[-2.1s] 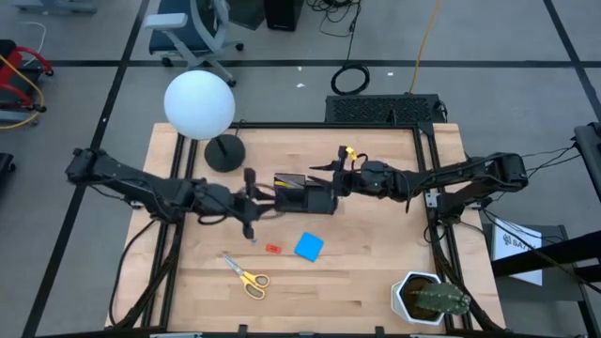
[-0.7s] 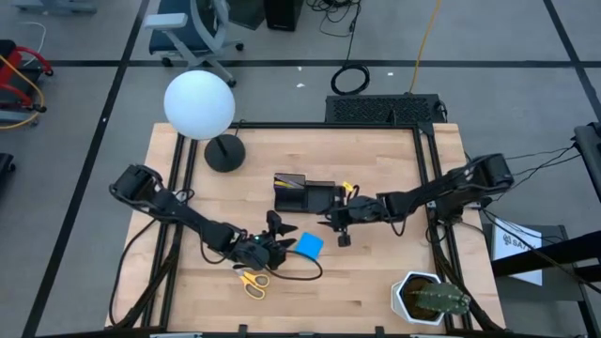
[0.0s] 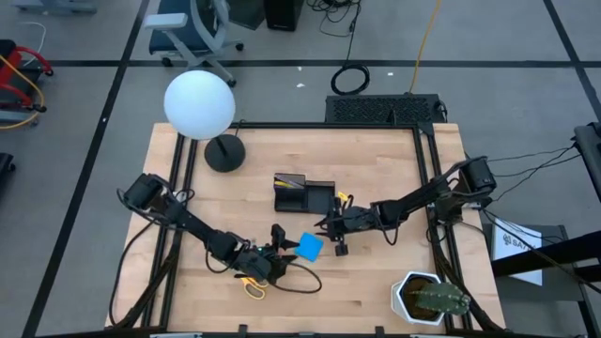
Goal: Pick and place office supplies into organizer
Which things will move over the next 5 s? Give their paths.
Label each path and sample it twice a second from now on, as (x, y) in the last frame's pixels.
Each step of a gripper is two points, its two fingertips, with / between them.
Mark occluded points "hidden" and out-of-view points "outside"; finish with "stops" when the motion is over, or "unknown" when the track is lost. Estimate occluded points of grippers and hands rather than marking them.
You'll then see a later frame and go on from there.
robot's left gripper: (300, 245)/(297, 257) (308, 255)/(305, 266) (307, 254)/(304, 264) (304, 254)/(300, 261) (306, 253)/(303, 259) (307, 253)/(304, 261) (309, 253)/(306, 260) (311, 246)/(308, 253) stops

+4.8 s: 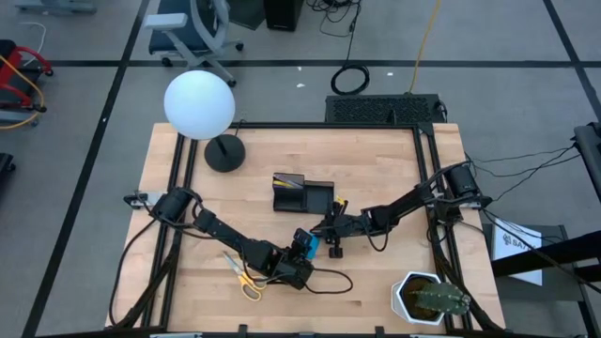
blue sticky note pad: (306, 246) (306, 245) (303, 242) (305, 230) (310, 217) (315, 205) (319, 192) (318, 193) (319, 195) stops
robot's left gripper: (311, 246)/(308, 253) (309, 247)/(309, 248) (307, 247)/(307, 248) (309, 233)/(309, 233) (323, 217)/(323, 218) (325, 200)/(325, 201) (325, 195)/(325, 195) (325, 190)/(325, 194) (324, 190)/(324, 195) (322, 196)/(322, 200) (323, 209)/(323, 213)
robot's right gripper: (313, 236)/(313, 231) (314, 236)/(313, 231) (317, 233)/(316, 227) (324, 208)/(325, 202) (335, 187)/(337, 181) stops

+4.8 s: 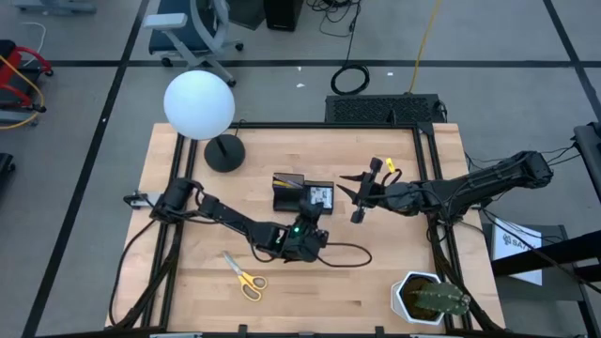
robot's left gripper: (323, 203)/(323, 207) (322, 215)/(321, 220) (302, 228)/(301, 235) (287, 240)/(284, 247) (275, 241)/(272, 248) (269, 242)/(266, 249) (277, 242)/(272, 252) (277, 240)/(273, 252) (274, 243)/(271, 254) stops

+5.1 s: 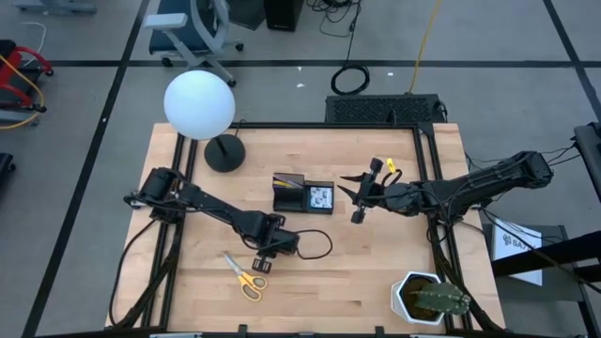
robot's left gripper: (273, 246)/(271, 250) (275, 233)/(274, 237) (281, 205)/(281, 209) (287, 195)/(287, 199) (287, 193)/(287, 199) (288, 191)/(288, 200) (278, 210)/(278, 219) (261, 233)/(260, 242) (254, 234)/(253, 243) stops

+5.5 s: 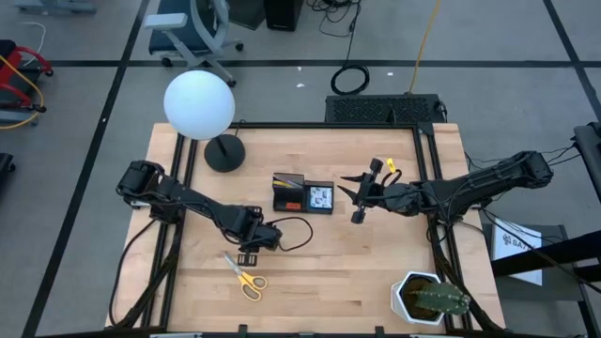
robot's left gripper: (256, 235)/(255, 243) (254, 238)/(253, 246) (255, 238)/(254, 245) (255, 241)/(255, 243) (255, 241)/(255, 242) (263, 233)/(263, 234) (288, 224)/(288, 225) (291, 197)/(291, 198) (291, 194)/(291, 195) (290, 188)/(290, 192) (290, 187)/(291, 192)

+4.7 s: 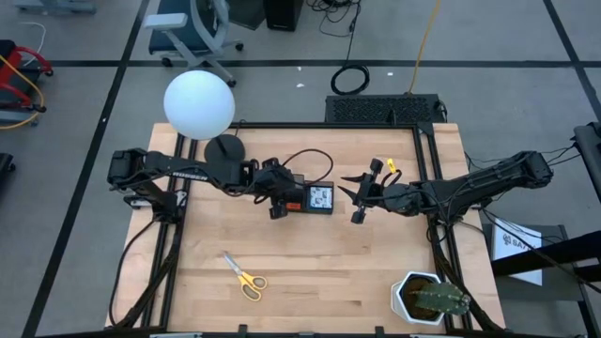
robot's left gripper: (290, 188)/(291, 192) (292, 187)/(293, 191) (292, 187)/(294, 192) (293, 188)/(294, 193) (293, 190)/(295, 195) (296, 191)/(297, 197) (295, 192)/(296, 198) (295, 189)/(297, 201) stops
robot's right gripper: (339, 184)/(341, 179) (339, 184)/(341, 179) (339, 184)/(341, 179) (339, 184)/(341, 179) (339, 184)/(341, 179) (339, 184)/(341, 179) (339, 184)/(341, 179) (339, 184)/(341, 179) (339, 184)/(341, 179) (330, 191)/(331, 185) (313, 198)/(313, 192)

